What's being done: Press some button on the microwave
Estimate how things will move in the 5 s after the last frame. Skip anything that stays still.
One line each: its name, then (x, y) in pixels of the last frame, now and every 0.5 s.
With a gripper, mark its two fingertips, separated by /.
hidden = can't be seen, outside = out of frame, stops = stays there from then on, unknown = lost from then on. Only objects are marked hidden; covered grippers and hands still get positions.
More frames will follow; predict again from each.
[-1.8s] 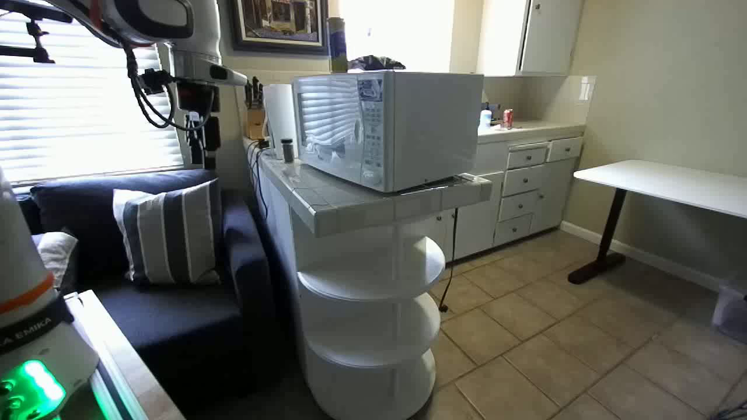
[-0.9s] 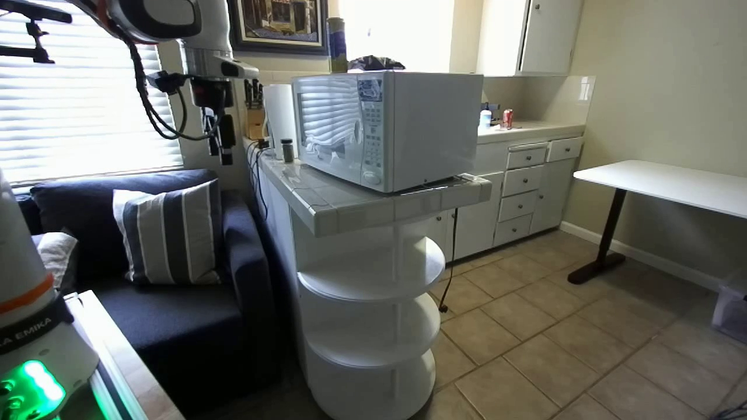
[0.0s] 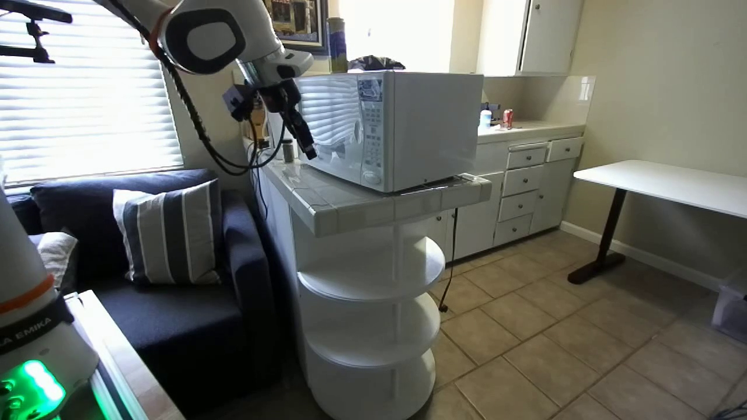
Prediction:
gripper: (313, 158)/(307, 151) (334, 157)/(334, 157) (349, 145)/(349, 145) (357, 147)/(357, 147) (357, 146)/(357, 146) (362, 151)/(362, 151) stops

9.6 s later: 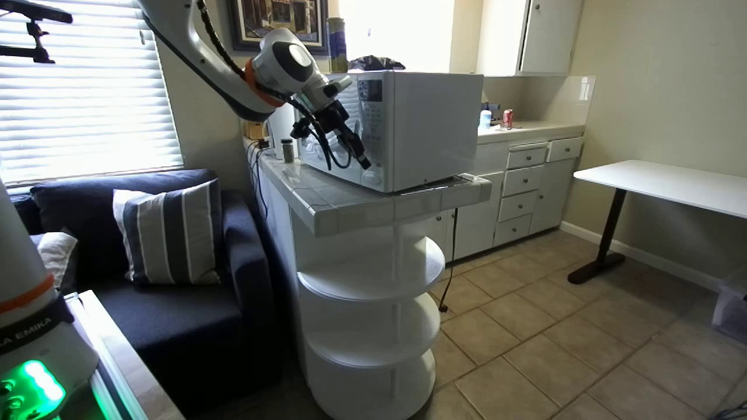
gripper: (368, 167)/(368, 167) (370, 165)/(370, 165) (371, 169)/(371, 169) (370, 169)/(370, 169) (371, 167)/(371, 167) (371, 167)/(371, 167) (371, 167)/(371, 167) (365, 173)/(365, 173) (358, 167)/(358, 167) (337, 147)/(334, 147) (309, 105)/(297, 107)

